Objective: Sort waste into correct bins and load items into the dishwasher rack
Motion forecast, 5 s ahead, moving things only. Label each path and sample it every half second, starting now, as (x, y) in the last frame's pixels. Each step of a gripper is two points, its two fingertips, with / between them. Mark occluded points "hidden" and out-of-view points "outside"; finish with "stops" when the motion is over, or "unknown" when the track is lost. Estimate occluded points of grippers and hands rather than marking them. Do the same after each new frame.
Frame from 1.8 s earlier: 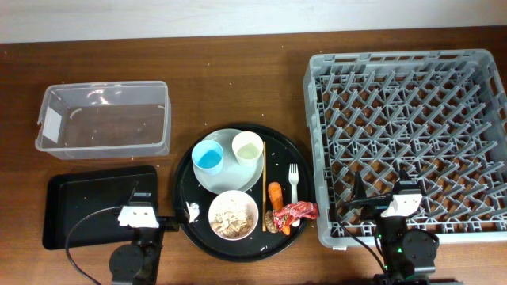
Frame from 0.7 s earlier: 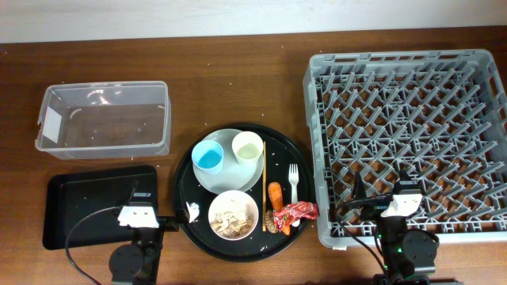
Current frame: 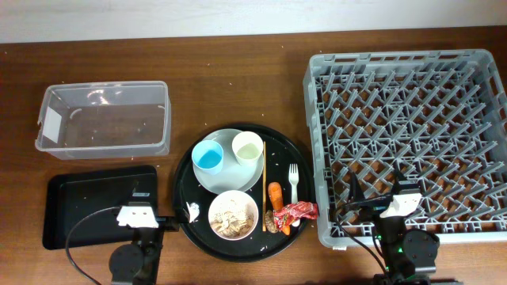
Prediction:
blue cup: (208, 157) (208, 157) (208, 157) hidden hidden hidden hidden (252, 137) (286, 145) (298, 146) (300, 147)
robot's left gripper: (137, 181)/(179, 181) (132, 181)/(176, 180) (148, 173)/(190, 172) (154, 157)/(195, 156) (203, 160)/(237, 167) (209, 164)/(224, 167) (217, 155)/(217, 155) (257, 141)/(257, 141) (288, 160)/(288, 160) (292, 151)/(292, 151) (293, 154)/(293, 154)
robot's right gripper: (353, 174)/(393, 170) (363, 183)/(406, 181) (364, 184)/(408, 186) (357, 187)/(399, 189) (357, 189)/(399, 191) (357, 189)/(399, 191) (357, 189)/(399, 191) (354, 190)/(396, 190) (325, 190)/(357, 174) (314, 182)/(337, 153) (306, 170)/(318, 140)

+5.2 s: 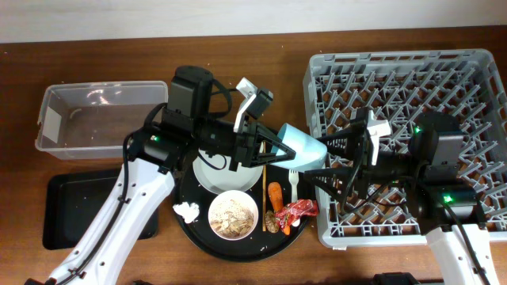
blue cup: (300, 148) (300, 148) (299, 148) (297, 148) (316, 129) (362, 133) (425, 152) (474, 168) (465, 169) (468, 168) hidden
robot's left gripper: (293, 154)/(293, 154) (294, 152)/(294, 152) (293, 146)/(295, 153) (280, 131)/(287, 145) (231, 132)/(250, 138) (197, 144)/(225, 149) (195, 146)/(224, 150) stops
robot's right gripper: (306, 175)/(314, 144) (308, 169)/(314, 147) (308, 168)/(312, 150) (308, 166)/(313, 149) (316, 150)/(327, 138) (369, 135)/(391, 133) (460, 144)/(481, 155) (473, 162)/(490, 176) (467, 154)/(495, 178) (452, 138)/(478, 161) (344, 146)/(375, 137)

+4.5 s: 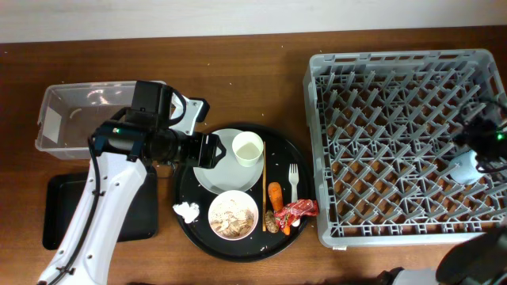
white cup: (247, 148) (247, 148) (247, 148) (247, 148) (247, 148) (246, 149) (255, 124) (271, 133) (282, 131) (294, 131) (300, 128)
robot's left gripper: (194, 148)/(224, 152) (194, 148)/(224, 153) (193, 151)/(224, 155) (220, 138)/(247, 146) (227, 145)/(244, 147) (236, 148)/(236, 148) (240, 121)/(240, 121) (257, 124)/(257, 124) (269, 122)/(269, 122) (283, 123)/(283, 123) (278, 121)/(284, 124)
robot's right gripper: (452, 138)/(478, 161) (344, 146)/(375, 137) (341, 155)/(376, 147) (370, 155)/(415, 157) (370, 155)/(416, 157) (370, 155)/(416, 157) (336, 146)/(370, 141) (315, 141)/(322, 124) (303, 150)/(302, 129) (301, 146)/(301, 133) (300, 145)/(301, 134)

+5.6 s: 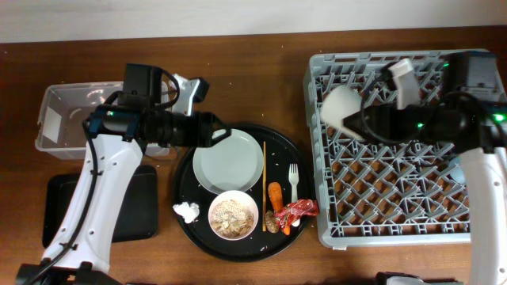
white cup: (345, 111) (432, 128) (463, 164) (456, 177) (441, 187) (436, 188) stops
robot's left gripper: (213, 132)/(229, 132) (192, 143)/(211, 143) (192, 143)/(211, 143) (191, 144)/(211, 144) (191, 144)/(211, 144) (191, 144)/(211, 144) (186, 152)/(208, 152) (172, 157)/(195, 157) (143, 164)/(168, 159) stops
robot's right gripper: (349, 121)/(366, 118) (435, 140)/(459, 149) (459, 160)/(482, 173) (446, 173)/(467, 186) (432, 178)/(459, 196) (423, 171)/(456, 193) (382, 149)/(416, 160) (304, 155)/(334, 147) (255, 162)/(275, 154) (258, 166)/(269, 164) (261, 163)/(262, 163)

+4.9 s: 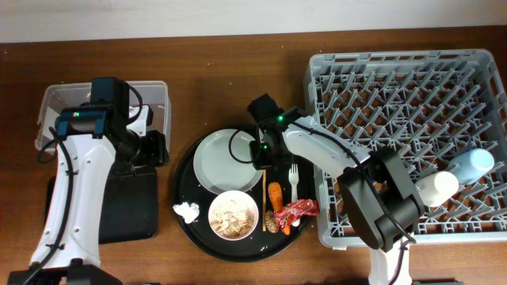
pale grey plate: (228, 162) (228, 145) (307, 66) hidden hidden hidden hidden hidden hidden (414, 78) (414, 78)
robot's right gripper: (261, 164)/(263, 164) (263, 137)/(263, 137) (354, 62)/(355, 62) outside (503, 58)/(503, 58) (501, 67)/(501, 67) (472, 74)/(473, 74) (423, 95)/(438, 94) (425, 103)/(443, 103) (455, 90)/(473, 102) (438, 77)/(459, 89)

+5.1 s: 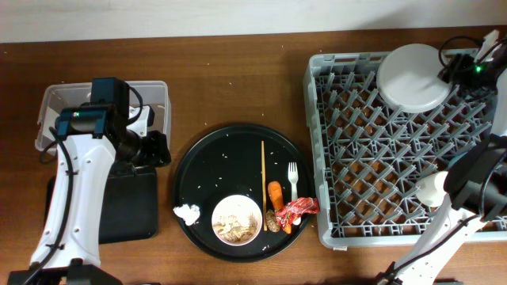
blue cup: (471, 166) (468, 151) (467, 143) (467, 142) (470, 146) (472, 150) (473, 152) (473, 152) hidden hidden (473, 152)
white cup: (436, 188) (441, 182) (445, 177) (447, 175) (446, 177) (444, 180) (444, 181) hidden hidden hidden (444, 181)
pale grey plate: (414, 78) (397, 76) (389, 76) (390, 75) (401, 71) (412, 67) (408, 68) (383, 76) (375, 81) (376, 87) (378, 93)
robot's right gripper: (440, 73)/(463, 85) (419, 77)/(437, 88) (400, 81)/(408, 89) (407, 81)/(429, 91) (387, 79)/(395, 84) (403, 75)/(404, 75) (400, 79)/(402, 79) (382, 86)/(384, 86) (376, 87)/(377, 87) (395, 90)/(428, 96) (389, 104)/(399, 105)

